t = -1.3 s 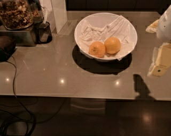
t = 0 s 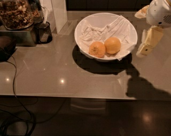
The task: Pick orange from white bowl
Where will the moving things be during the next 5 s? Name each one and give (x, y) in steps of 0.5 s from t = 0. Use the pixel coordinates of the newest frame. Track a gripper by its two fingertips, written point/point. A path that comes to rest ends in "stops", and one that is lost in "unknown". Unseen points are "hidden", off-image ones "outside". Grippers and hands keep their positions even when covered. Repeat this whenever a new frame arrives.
robot gripper: (138, 56)/(135, 16) (134, 53)/(131, 16) (124, 48)/(119, 16) (120, 46)/(116, 20) (118, 46)/(114, 22) (110, 48)/(107, 33) (107, 51)/(103, 39) (107, 53)/(103, 39) (107, 54)/(103, 39) (107, 55)/(103, 39) (107, 53)/(105, 38)

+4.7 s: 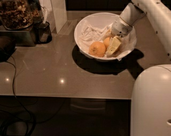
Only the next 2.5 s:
orange: (111, 45) (112, 45) (113, 45) (120, 37) (127, 30) (132, 25)
robot gripper: (107, 55)/(103, 39) (107, 53)/(105, 38) (108, 52)/(106, 38) (114, 44)/(113, 30) (121, 36)/(119, 21) (125, 31)/(124, 16)

